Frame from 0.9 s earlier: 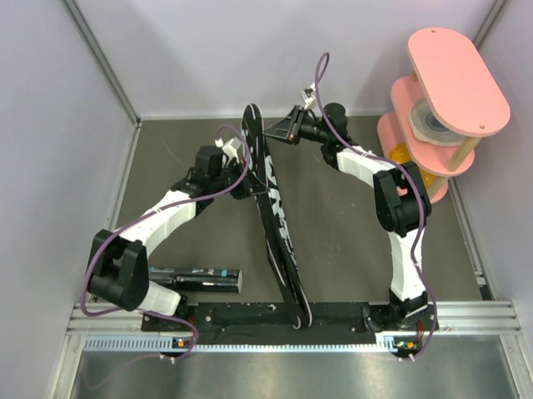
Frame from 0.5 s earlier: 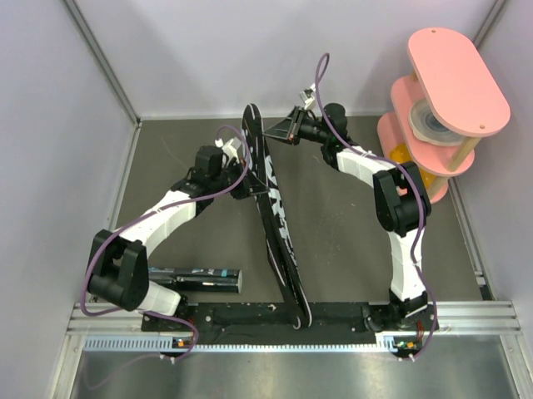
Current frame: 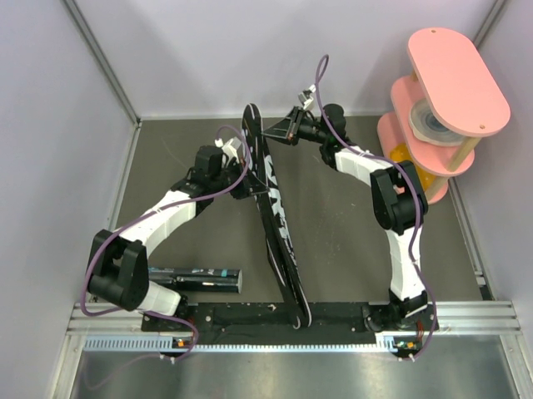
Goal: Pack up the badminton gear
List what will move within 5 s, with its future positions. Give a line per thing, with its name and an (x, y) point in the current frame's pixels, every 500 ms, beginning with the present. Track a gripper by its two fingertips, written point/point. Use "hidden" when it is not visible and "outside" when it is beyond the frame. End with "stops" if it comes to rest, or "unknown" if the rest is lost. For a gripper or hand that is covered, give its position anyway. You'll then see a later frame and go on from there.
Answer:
black badminton racket bag: (274, 210) (273, 210) (272, 210) (272, 210) (272, 210) (269, 207) (266, 204) (263, 200) (260, 192) (246, 189) (235, 187)
robot's left gripper: (268, 190)/(268, 190) (268, 189)/(268, 189) (256, 179)/(268, 173) (234, 128)/(251, 114) (244, 128)/(256, 118) (250, 122)/(252, 120) (247, 120)/(247, 120) (232, 117)/(232, 117) (201, 116)/(201, 116) (182, 116)/(182, 116) (166, 117)/(166, 117)
robot's right gripper: (263, 133)/(263, 133) (262, 132)/(262, 132) (261, 129)/(261, 129) (261, 127)/(261, 127) (261, 127)/(261, 127) (260, 135)/(260, 135) (261, 150)/(261, 150) (262, 181)/(262, 181) (269, 196)/(269, 196) (282, 229)/(282, 229) (297, 250)/(297, 250)

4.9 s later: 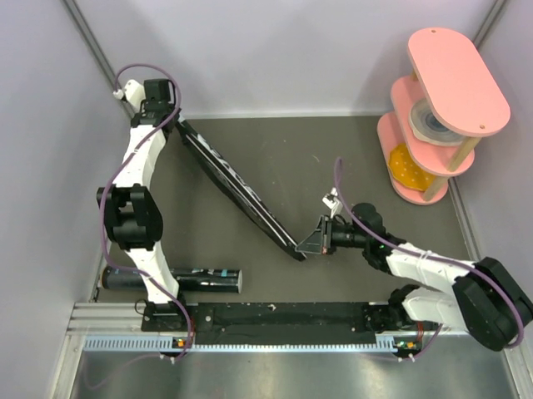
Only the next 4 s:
black badminton racket bag: (236, 187) (233, 186) (232, 186) (230, 187) (228, 187) (266, 168) (303, 174) (309, 184) (310, 185)
robot's left gripper: (168, 117)/(168, 117) (158, 117)/(158, 117) (156, 118)/(156, 118) (156, 120)/(157, 118) (157, 129)/(170, 109) (215, 113)/(229, 97) (265, 151)/(277, 143) (261, 191)/(273, 187) (303, 231)/(317, 234)
robot's right gripper: (296, 248)/(296, 248) (309, 263)/(309, 263) (298, 243)/(317, 234) (265, 229)/(285, 212) (270, 222)/(273, 220) (306, 225)/(306, 225) (331, 234)/(332, 234) (343, 241)/(354, 244) (356, 221)/(372, 223)

